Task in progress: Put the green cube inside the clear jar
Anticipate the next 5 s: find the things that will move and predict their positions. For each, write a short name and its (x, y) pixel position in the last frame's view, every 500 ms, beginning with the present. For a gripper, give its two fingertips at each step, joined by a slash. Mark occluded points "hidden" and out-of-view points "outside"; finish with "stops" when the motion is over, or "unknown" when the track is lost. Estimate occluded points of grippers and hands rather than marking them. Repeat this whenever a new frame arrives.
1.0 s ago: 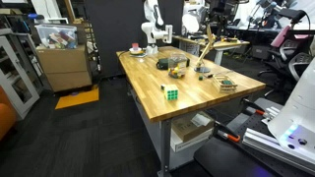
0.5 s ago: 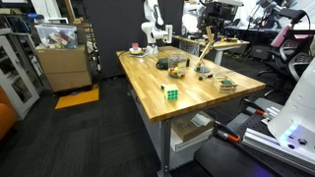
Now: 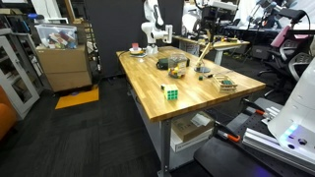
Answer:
gripper: (211, 42)/(198, 41) (210, 46)/(197, 47) (208, 48)/(196, 48) (209, 48)/(196, 49) (211, 57)/(198, 57) (209, 59)/(197, 59) (209, 59)/(197, 59) (207, 66)/(196, 66) (205, 72)/(194, 72) (205, 74)/(195, 74) (207, 76)/(197, 76)

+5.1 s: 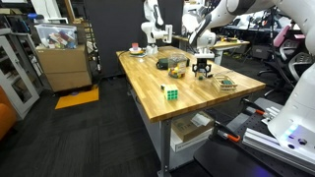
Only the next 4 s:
small green cube: (201, 78) (200, 78) (199, 76) (196, 67) (193, 58) (183, 49) (178, 51) (177, 57) (177, 68)
gripper: (207, 77)/(197, 77) (203, 76)/(199, 76) (202, 75)/(199, 75) (198, 62)/(194, 62) (195, 57)/(192, 56) (186, 48)/(182, 47) (181, 50)/(177, 50) (180, 51)/(176, 51) (184, 52)/(176, 52)

